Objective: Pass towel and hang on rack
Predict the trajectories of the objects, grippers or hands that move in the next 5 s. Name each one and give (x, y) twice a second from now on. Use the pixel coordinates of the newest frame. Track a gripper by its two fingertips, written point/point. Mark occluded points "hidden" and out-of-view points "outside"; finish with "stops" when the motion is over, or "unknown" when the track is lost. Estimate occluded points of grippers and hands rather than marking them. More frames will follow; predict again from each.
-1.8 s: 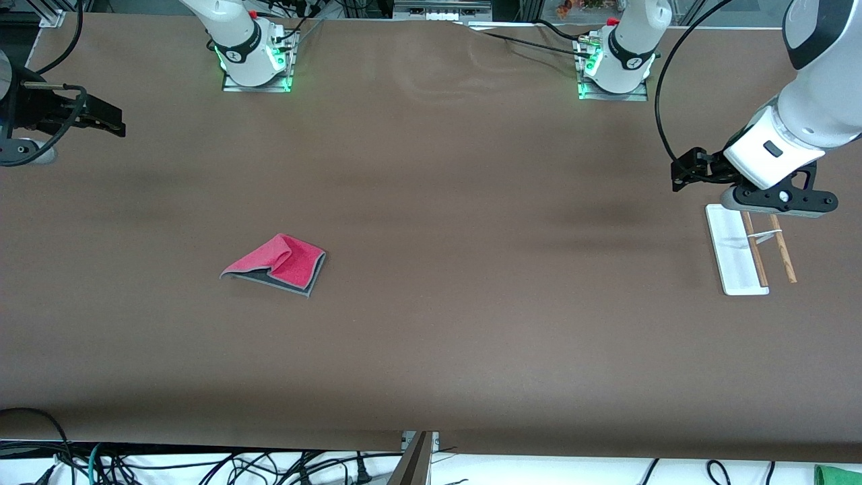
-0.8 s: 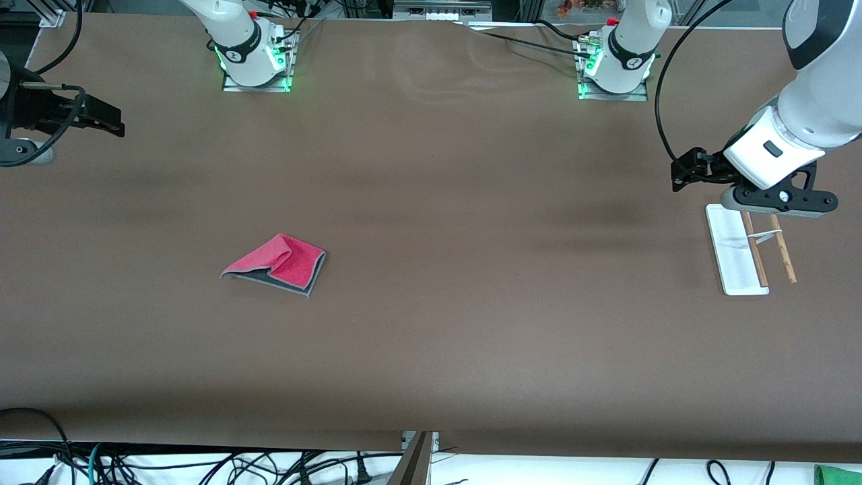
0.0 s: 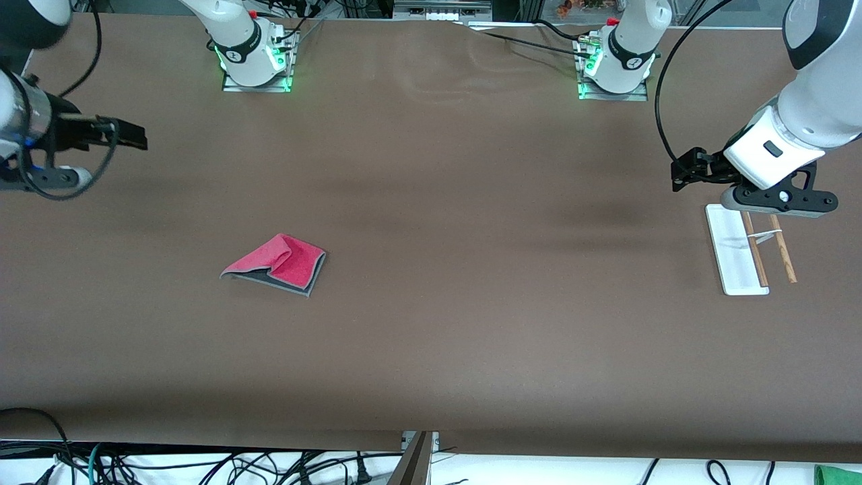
pink and grey towel: (280, 264) (280, 264) (280, 264) (280, 264) (280, 264) (280, 264) (281, 264) (291, 261) (322, 254) (354, 248) (388, 231)
robot's left gripper: (677, 186)/(731, 190) (677, 185)/(731, 190) (677, 185)/(731, 190) (677, 185)/(731, 190) (677, 185)/(731, 190) (677, 185)/(731, 190) (677, 185)/(731, 190) (677, 185)/(731, 190) (675, 186)/(730, 191) (655, 188)/(705, 194) (593, 183)/(629, 201)
robot's right gripper: (89, 145)/(143, 144) (143, 213)/(184, 196) (180, 250)/(205, 219) (204, 284)/(216, 248) (220, 290)/(226, 255) (225, 285)/(227, 251) (228, 275)/(229, 258) (227, 268)/(227, 267) (267, 265)/(267, 265) (322, 233)/(322, 233) (372, 208)/(372, 207)

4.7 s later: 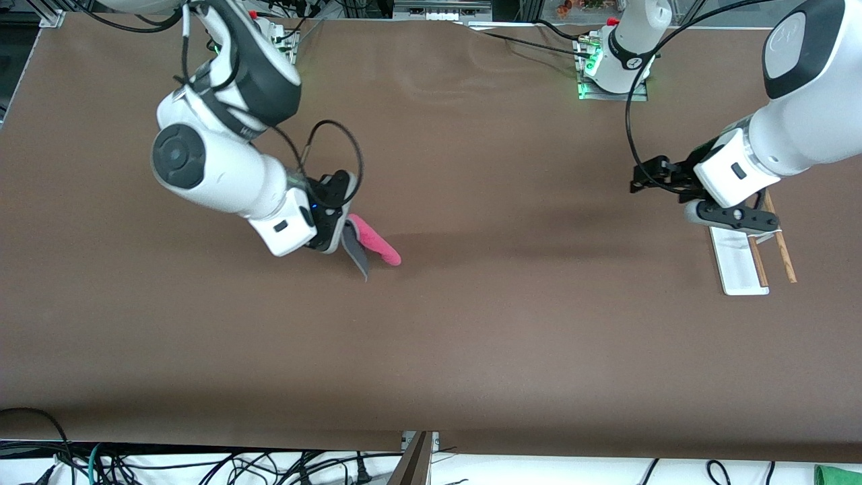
pink and grey towel: (368, 245) (404, 220) (441, 195) (453, 193) (461, 191) (461, 194) (461, 193) (461, 198) (466, 211) (530, 222) (650, 227)
robot's left gripper: (632, 187)/(679, 196) (564, 187)/(591, 210) (524, 198)/(529, 232) (482, 193)/(478, 235) (474, 178)/(469, 222) (486, 172)/(477, 211) (476, 183)/(474, 192) (475, 187)/(475, 189) (478, 190)/(478, 191) (544, 203)/(544, 204) (677, 209)/(677, 210)
robot's right gripper: (344, 223)/(344, 222) (391, 193)/(391, 192) (426, 163)/(426, 162) (447, 165)/(448, 164) (456, 165)/(456, 164) (456, 165)/(456, 164) (456, 166)/(456, 165) (455, 167)/(456, 165) (444, 188)/(454, 150) (402, 217)/(420, 170) (280, 255)/(310, 214)

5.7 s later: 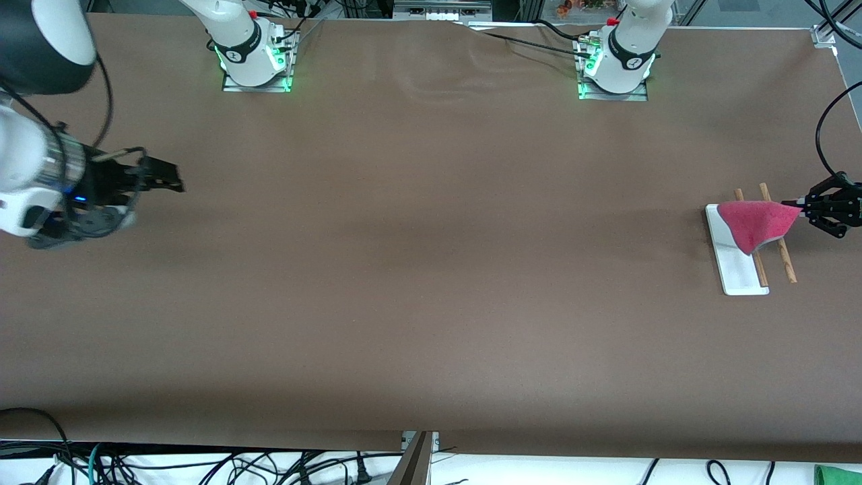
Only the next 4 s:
robot's left gripper: (789, 203)/(790, 204) (802, 198)/(802, 199) (805, 197)/(806, 206) (846, 185)/(856, 220) outside (777, 214)/(811, 244) (700, 216)/(746, 232) (677, 195)/(729, 202) (687, 189)/(739, 193)
robot's right gripper: (128, 202)/(177, 187) (50, 179)/(111, 172) (50, 152)/(110, 145) (53, 148)/(112, 141) (62, 142)/(119, 138) stops

